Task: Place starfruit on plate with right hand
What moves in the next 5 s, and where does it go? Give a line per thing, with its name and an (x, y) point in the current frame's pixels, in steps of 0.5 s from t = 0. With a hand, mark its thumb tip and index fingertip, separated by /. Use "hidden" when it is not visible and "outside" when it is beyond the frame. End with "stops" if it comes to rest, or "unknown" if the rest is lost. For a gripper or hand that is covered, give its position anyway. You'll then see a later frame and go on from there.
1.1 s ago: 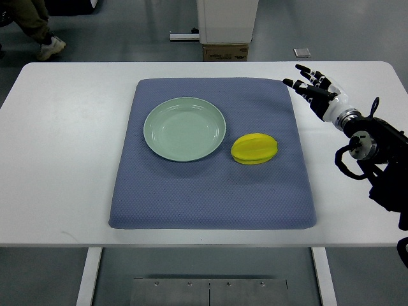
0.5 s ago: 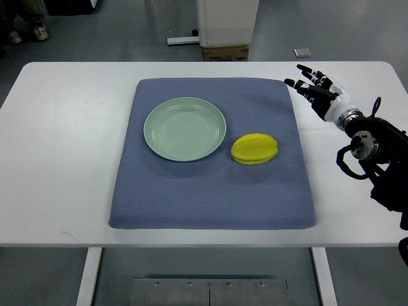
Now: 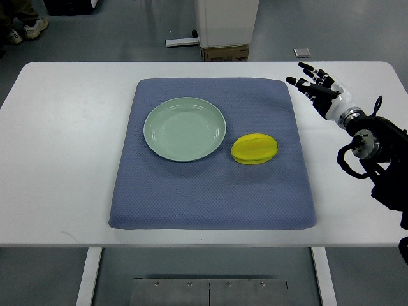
yellow starfruit: (254, 149) (254, 149) (254, 149) (254, 149) (254, 149) (254, 149) (255, 150) (258, 135) (238, 117) (198, 115) (198, 128)
black and white robot hand: (286, 79)/(299, 64) (286, 81)/(298, 65) (282, 84)/(291, 64) (260, 110)/(260, 77) (251, 144)/(241, 107) (250, 161)/(239, 125) (250, 164)/(241, 133) (251, 145)/(245, 118) (230, 126)/(225, 100) (191, 126)/(184, 99) (191, 138)/(183, 113)

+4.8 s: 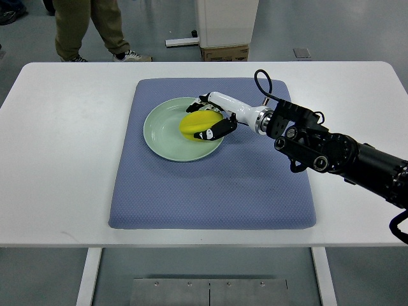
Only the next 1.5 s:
yellow starfruit: (201, 126) (193, 131) (196, 135) (198, 137)
black and white robot hand: (194, 135)/(187, 110) (186, 141)/(178, 117) (188, 139)/(178, 106) (211, 115)/(209, 81)

